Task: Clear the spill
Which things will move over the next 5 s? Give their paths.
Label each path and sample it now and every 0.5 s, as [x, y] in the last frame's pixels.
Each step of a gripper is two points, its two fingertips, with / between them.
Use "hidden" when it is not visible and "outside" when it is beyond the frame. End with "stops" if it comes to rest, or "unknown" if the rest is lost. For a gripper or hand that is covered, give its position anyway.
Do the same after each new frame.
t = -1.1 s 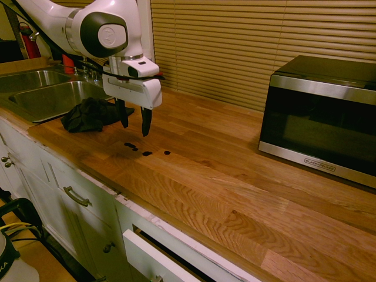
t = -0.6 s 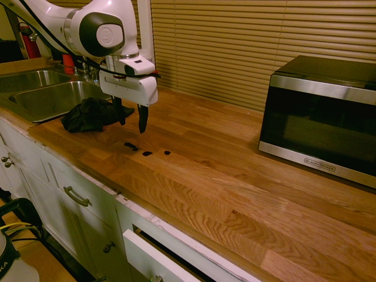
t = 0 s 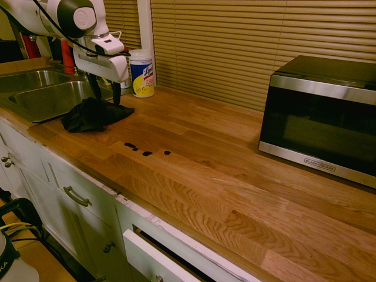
black cloth: [94, 115] [94, 115] [94, 115] [96, 116] [98, 117] [105, 120] [120, 126] [144, 136] [169, 147] [181, 152] [170, 145]
robot gripper: [99, 100]/[117, 106] [91, 105]/[109, 111] [83, 110]/[100, 115] [87, 112]/[101, 116] [91, 113]/[101, 116] [99, 116]/[107, 119] [115, 122]/[124, 125] [140, 132]/[150, 136] [165, 142]/[176, 147] [176, 147]/[187, 151] [161, 139]/[172, 143]

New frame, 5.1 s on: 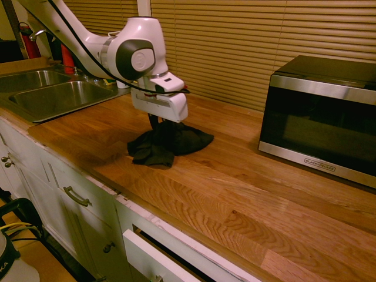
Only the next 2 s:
black cloth: [167, 143] [135, 131] [119, 122] [107, 117] [104, 115]
robot gripper: [157, 137]/[167, 141] [125, 125]/[135, 128] [108, 118]/[117, 121] [97, 113]/[105, 116] [93, 111]/[102, 114]

